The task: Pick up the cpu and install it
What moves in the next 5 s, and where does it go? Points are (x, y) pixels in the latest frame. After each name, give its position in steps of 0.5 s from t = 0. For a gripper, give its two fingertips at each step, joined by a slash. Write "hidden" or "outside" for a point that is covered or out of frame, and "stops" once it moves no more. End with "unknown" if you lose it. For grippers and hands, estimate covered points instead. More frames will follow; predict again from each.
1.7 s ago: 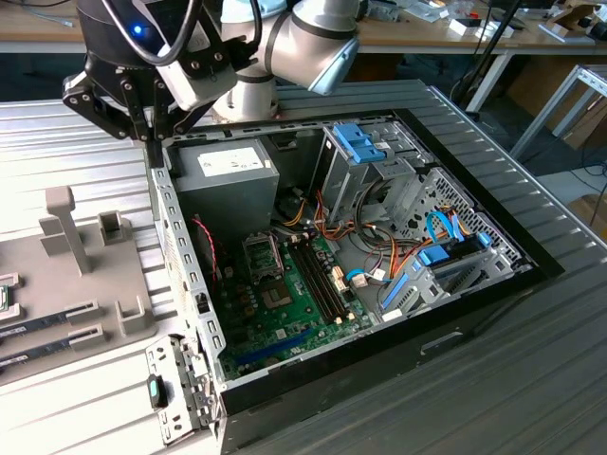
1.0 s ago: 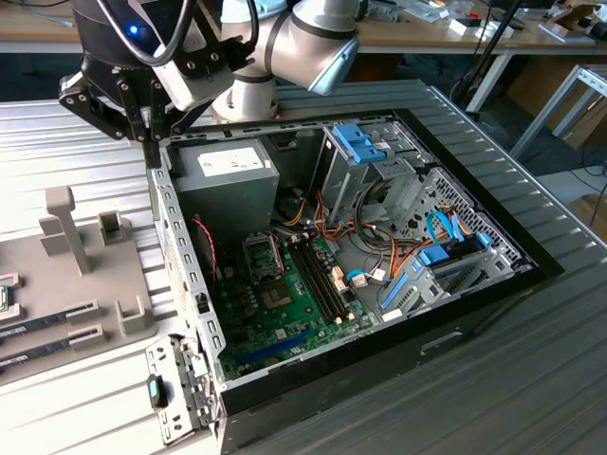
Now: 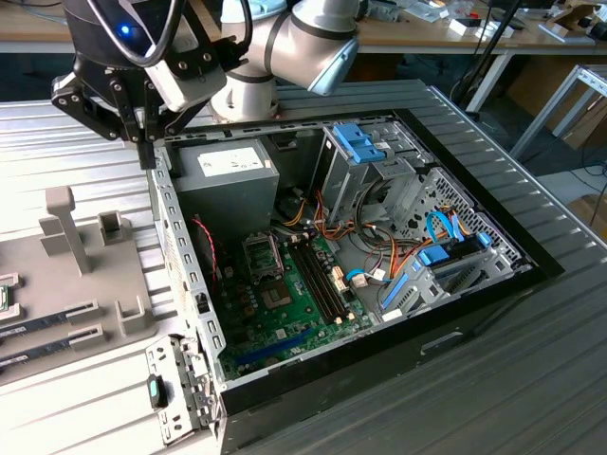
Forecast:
gripper: (146, 161)/(146, 161) (144, 161)/(143, 162) (142, 162)/(141, 162) (140, 162)/(139, 162) (137, 162)/(137, 162) (134, 163)/(134, 163) (131, 163)/(131, 163) (129, 164)/(129, 164) (128, 164)/(127, 164) (125, 164)/(125, 164) (123, 164)/(122, 165)

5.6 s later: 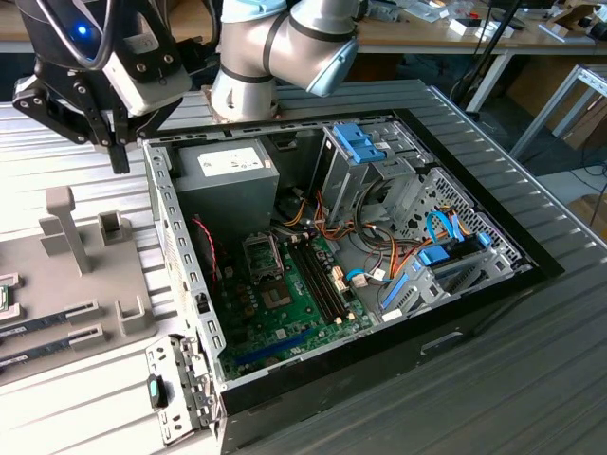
gripper: (120, 165)/(119, 165) (117, 165)/(116, 165) (115, 166)/(114, 166) (113, 166)/(112, 166) (110, 166)/(110, 166) (108, 166)/(108, 166) (106, 167)/(105, 167) (103, 167)/(103, 167) (102, 167)/(101, 167) stops

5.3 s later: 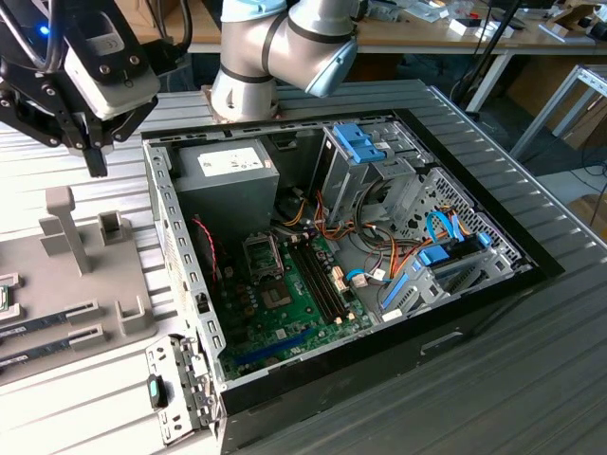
gripper: (97, 168)/(96, 168) (96, 168)/(95, 168) (94, 169)/(93, 169) (93, 169)/(92, 169) (91, 169)/(90, 169) (89, 169)/(89, 169) (88, 170)/(87, 170) (86, 170)/(86, 170) (83, 171)/(83, 171) (80, 173)/(79, 173) (74, 174)/(74, 174)

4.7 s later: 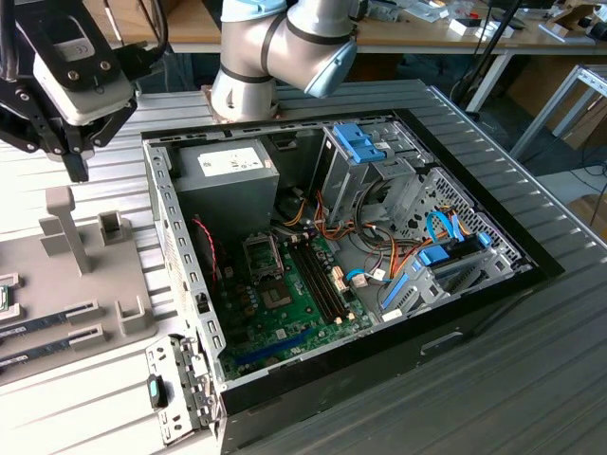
gripper: (77, 173)/(77, 173) (73, 174)/(72, 174) (69, 175)/(69, 175) (67, 175)/(66, 175) (63, 176)/(62, 176) (59, 176)/(59, 176) (56, 177)/(55, 177) (53, 177)/(52, 177) (51, 178)/(50, 178) (48, 178)/(47, 178) (46, 178)/(45, 178)

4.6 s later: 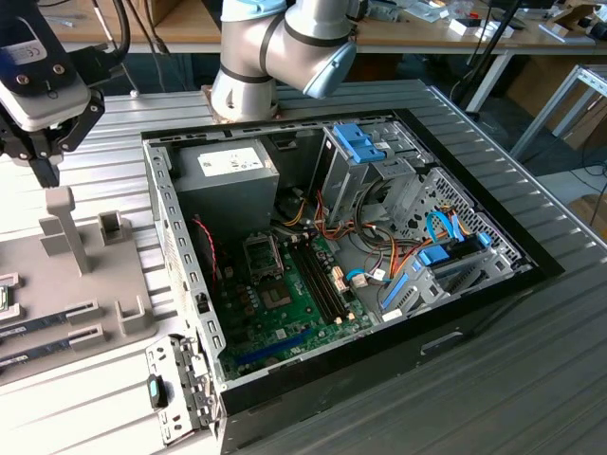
gripper: (48, 178)/(47, 178) (45, 179)/(44, 179) (42, 179)/(41, 179) (39, 179)/(39, 179) (36, 180)/(35, 180) (33, 181)/(32, 181) (30, 181)/(30, 181) (29, 182)/(28, 182) (27, 182)/(26, 182) stops

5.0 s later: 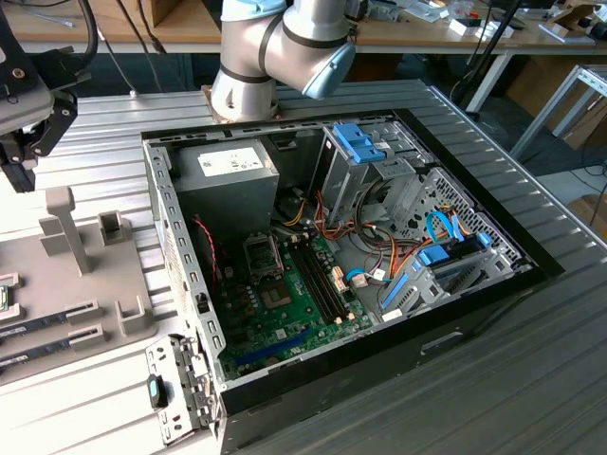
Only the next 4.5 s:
gripper: (24, 183)/(23, 183) (22, 183)/(21, 183) (20, 184)/(19, 184) (19, 184)/(18, 184) (17, 184)/(16, 184) (15, 185)/(14, 185) (13, 185)/(12, 185) (11, 186)/(11, 186) stops

